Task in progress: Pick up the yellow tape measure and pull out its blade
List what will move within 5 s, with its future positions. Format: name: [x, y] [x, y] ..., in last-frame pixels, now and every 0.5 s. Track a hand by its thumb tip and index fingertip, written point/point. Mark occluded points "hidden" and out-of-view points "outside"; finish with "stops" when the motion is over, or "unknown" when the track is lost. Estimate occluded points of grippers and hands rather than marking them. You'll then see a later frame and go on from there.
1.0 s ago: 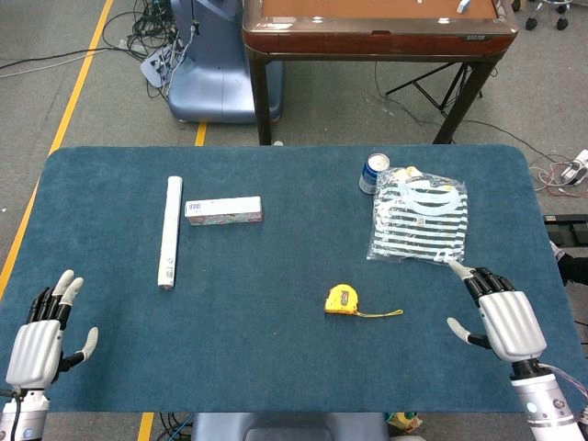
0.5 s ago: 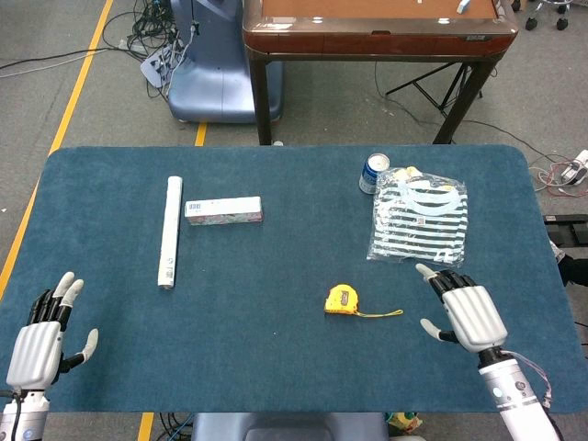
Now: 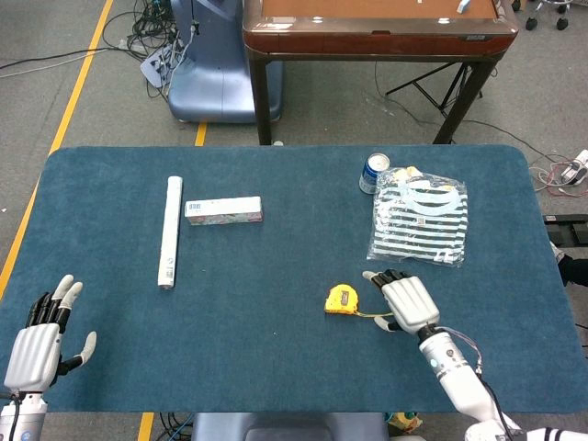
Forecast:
yellow tape measure: [342, 300] [342, 300] [342, 300] [341, 300] [339, 297] [322, 284] [291, 267] [267, 263] [254, 261] [245, 262] [240, 263]
left hand: [93, 333]/[80, 284] [89, 336]/[76, 287] [86, 338]/[72, 288] [86, 337]/[72, 288] [93, 330]/[83, 280] [125, 301]/[119, 251] [173, 275]/[167, 222] [203, 276]/[195, 221] [218, 276]/[209, 222] [225, 275]/[215, 222] [226, 275]/[216, 221]
right hand: [376, 318]/[364, 274] [358, 316]/[345, 274] [349, 317]/[336, 276] [345, 314]/[333, 279] [342, 311]/[332, 279] [327, 299]/[316, 264] [296, 283]/[286, 245] [272, 279]/[264, 241] [258, 277]/[252, 240] [248, 277]/[243, 241] [243, 278]/[238, 241]

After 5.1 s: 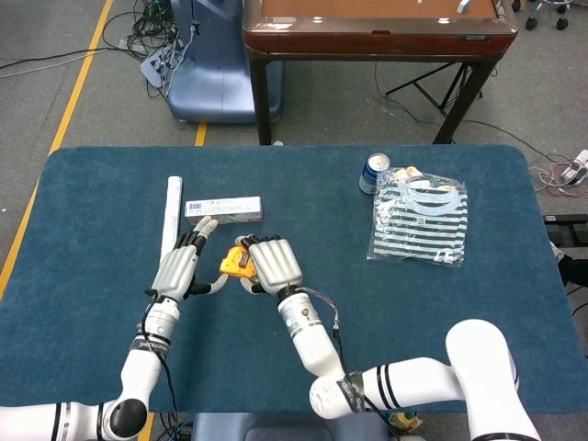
yellow tape measure: [239, 263] [241, 265] [245, 264] [248, 262] [248, 262] [250, 261] [252, 261] [257, 260] [270, 261] [295, 268] [319, 276]
left hand: [226, 275]/[216, 221] [219, 270]/[206, 218] [208, 266]/[193, 216] [201, 264]/[191, 223] [196, 261]/[193, 233] [192, 258]/[195, 241] [190, 256]/[196, 248] [187, 255]/[191, 253] [181, 257]/[185, 254] [169, 262]/[173, 259] [148, 266]/[153, 264]
right hand: [242, 278]/[237, 242] [245, 280]/[239, 243] [248, 279]/[243, 243] [252, 278]/[246, 241] [252, 277]/[247, 241] [253, 276]/[248, 240] [256, 275]/[250, 239] [260, 274]/[255, 239] [274, 276]/[267, 240] [298, 283]/[291, 247] [324, 292]/[316, 256]

